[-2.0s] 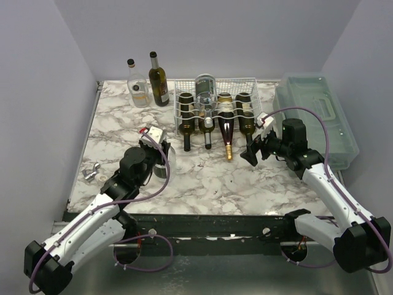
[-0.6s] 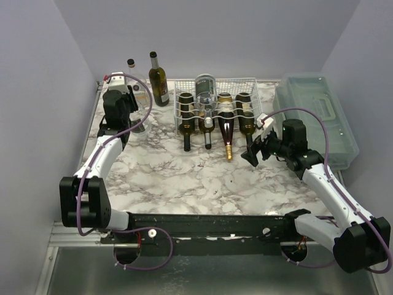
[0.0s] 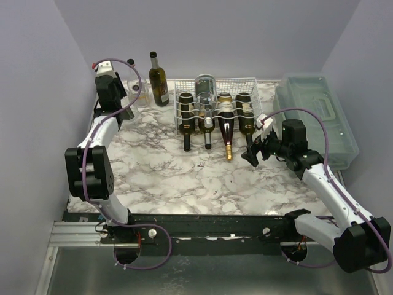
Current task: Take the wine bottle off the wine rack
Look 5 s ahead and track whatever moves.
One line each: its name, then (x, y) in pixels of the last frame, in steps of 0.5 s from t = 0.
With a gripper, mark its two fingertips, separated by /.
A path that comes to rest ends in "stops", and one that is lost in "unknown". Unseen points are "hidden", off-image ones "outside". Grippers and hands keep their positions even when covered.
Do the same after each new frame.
clear glass bottle with dark label: (127, 103) (120, 95) (118, 93) stops
robot's left gripper: (110, 85)/(117, 83) (104, 77)/(111, 75) (102, 72)/(109, 69) (102, 70)/(108, 68) (103, 73)/(110, 71) (98, 69)/(110, 65) (83, 64)/(104, 55) (102, 90)/(119, 78) (121, 112)/(134, 99) (141, 126)/(159, 117) (166, 125)/(188, 120)

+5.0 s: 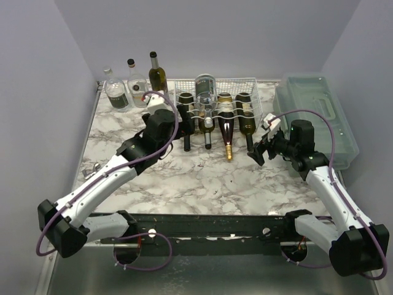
robot's left gripper: (168, 125)/(190, 120) (187, 117)/(210, 114) (196, 112)/(219, 111) (199, 111)/(221, 112) (197, 107)/(216, 108) (199, 112)/(214, 113) (200, 114)/(212, 114) (201, 114)/(212, 114) (203, 115)/(210, 115) (201, 114)/(207, 115) (200, 115)/(206, 116)

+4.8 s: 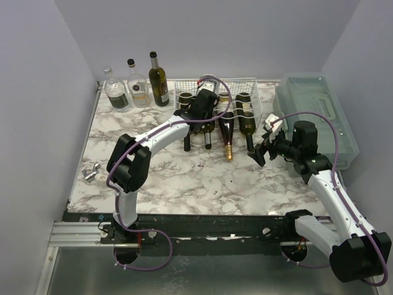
clear glass bottle with dark label: (207, 96) (207, 97) (207, 97) (206, 103) (206, 117) (197, 143) (191, 159) (188, 172) (189, 177) (189, 177) (186, 176)
robot's left gripper: (200, 114)/(206, 115) (199, 117)/(206, 118) (199, 116)/(205, 117) (197, 124)/(204, 125) (196, 140)/(202, 141) (187, 164)/(193, 165) (184, 182)/(190, 181) (184, 191)/(190, 187) (186, 192)/(192, 189) (179, 191)/(186, 190) (168, 189)/(176, 192)
robot's right gripper: (248, 153)/(262, 136) (248, 153)/(262, 136) (248, 153)/(262, 136) (248, 153)/(262, 136) (248, 154)/(262, 137) (247, 157)/(259, 139) (247, 158)/(259, 139) stops

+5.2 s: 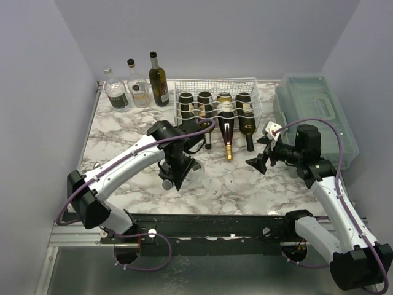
clear glass bottle with dark label: (187, 174) (190, 175) (193, 181) (194, 181) (195, 180) (196, 179) (199, 176) (202, 170) (206, 165) stops
robot's left gripper: (171, 186)/(179, 189) (175, 186)/(182, 190) (178, 189)/(185, 192) (179, 189)/(185, 193) (180, 187)/(187, 191) (182, 185)/(190, 189) (183, 180)/(192, 185) (186, 176)/(196, 181) (188, 167)/(199, 173) (182, 161)/(200, 169) (186, 160)/(201, 176)
robot's right gripper: (247, 160)/(257, 141) (246, 162)/(256, 142) (245, 167)/(253, 145) stops

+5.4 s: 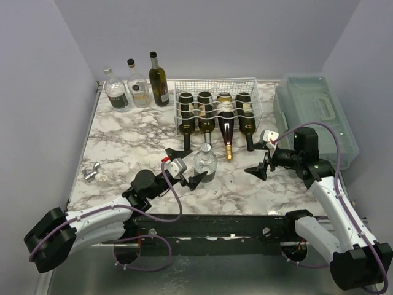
clear glass bottle with dark label: (206, 165) (206, 165) (206, 165) (205, 165) (192, 171) (170, 166) (154, 154) (143, 135) (138, 117) (136, 111) (135, 108)
robot's left gripper: (193, 152)/(208, 171) (205, 146)/(216, 161) (209, 147)/(216, 156) (209, 149)/(213, 155) (193, 153)/(198, 158) (166, 147)/(173, 150) (148, 135)/(155, 136) (136, 115)/(143, 115) (129, 98)/(136, 98) (126, 87)/(133, 87) (124, 87)/(131, 86)

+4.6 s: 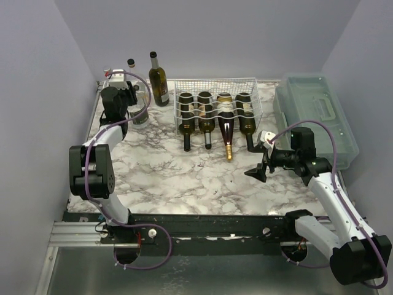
robot's left gripper: (126, 88)/(133, 87) (124, 86)/(130, 86) (121, 84)/(131, 84) (108, 77)/(130, 75) (108, 99)/(126, 91) (131, 120)/(144, 113) (156, 139)/(169, 134) (161, 140)/(180, 132) (168, 137)/(188, 130) (175, 134)/(194, 131) (181, 137)/(194, 136)

